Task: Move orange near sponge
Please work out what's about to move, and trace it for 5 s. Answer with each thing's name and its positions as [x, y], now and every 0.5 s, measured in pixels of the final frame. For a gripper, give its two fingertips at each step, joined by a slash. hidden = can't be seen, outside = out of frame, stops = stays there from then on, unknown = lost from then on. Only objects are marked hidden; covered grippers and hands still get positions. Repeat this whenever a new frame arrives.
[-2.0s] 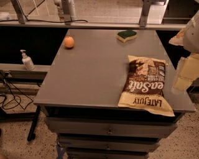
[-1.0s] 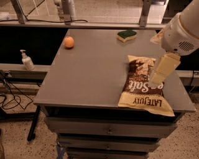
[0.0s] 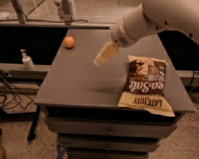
orange: [69, 42] [69, 42] [69, 42] [69, 42] [69, 42] [69, 42] [69, 42] [69, 42] [68, 42] [71, 40] [76, 38]
robot gripper: [96, 64]/[111, 28] [94, 61]/[111, 27] [91, 58]/[110, 26] [76, 56]/[96, 29] [66, 49]/[86, 29] [58, 44]/[78, 29] [54, 45]/[74, 30] [54, 46]/[73, 32] [59, 43]/[67, 37] [62, 41]/[69, 36] [67, 39]/[75, 34]

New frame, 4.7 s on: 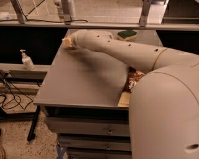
orange: [72, 40] [78, 38] [89, 37] [103, 38] [106, 39] [117, 34] [128, 33] [136, 33] [137, 36] [135, 37] [134, 37]
robot gripper: [63, 40]/[70, 35] [69, 39]/[77, 33] [81, 39]/[89, 32] [94, 39]/[103, 33] [97, 39]/[106, 33] [108, 35]/[117, 28] [119, 33]/[128, 27] [127, 34]/[136, 28] [128, 36]/[137, 30] [126, 37]/[135, 31] [126, 37]/[134, 31]

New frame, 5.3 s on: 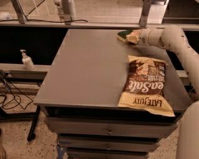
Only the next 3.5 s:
robot gripper: [127, 37]/[134, 31] [124, 39]/[136, 30] [120, 43]/[141, 28] [119, 40]/[141, 25] [119, 36]/[143, 21] [126, 27]/[150, 13] [132, 18]/[158, 5] [132, 18]/[158, 5]

